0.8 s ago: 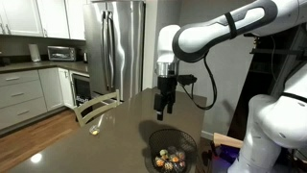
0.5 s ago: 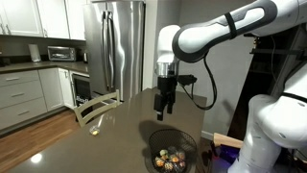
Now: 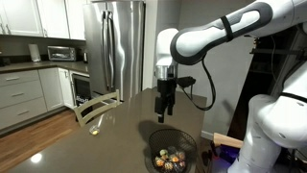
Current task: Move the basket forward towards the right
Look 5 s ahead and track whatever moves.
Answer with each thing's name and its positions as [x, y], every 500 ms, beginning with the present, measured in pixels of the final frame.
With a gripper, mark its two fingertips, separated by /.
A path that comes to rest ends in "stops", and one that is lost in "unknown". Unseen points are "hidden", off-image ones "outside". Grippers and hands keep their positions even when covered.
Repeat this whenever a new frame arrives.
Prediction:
black wire mesh basket with colorful balls: [172, 151] [172, 151] [172, 151] [172, 151] [172, 151] [173, 152] [170, 148] [156, 135] [144, 123] [145, 106] [145, 107]
gripper: [170, 115]/[162, 122] [170, 118]/[167, 126] [170, 120]/[169, 128] [169, 129]/[173, 138] [169, 134]/[173, 143] [170, 138]/[171, 142] [168, 137]/[169, 138] [157, 124]/[157, 125] [151, 115]/[151, 115] [154, 101]/[154, 101] [154, 104]/[154, 104]

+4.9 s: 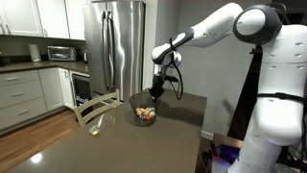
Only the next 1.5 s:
black wire mesh basket with colorful balls: [145, 107] [143, 112] stops
gripper: [155, 103]/[154, 103] [154, 109]/[152, 109] [155, 104]/[149, 104] [152, 94]/[142, 96]

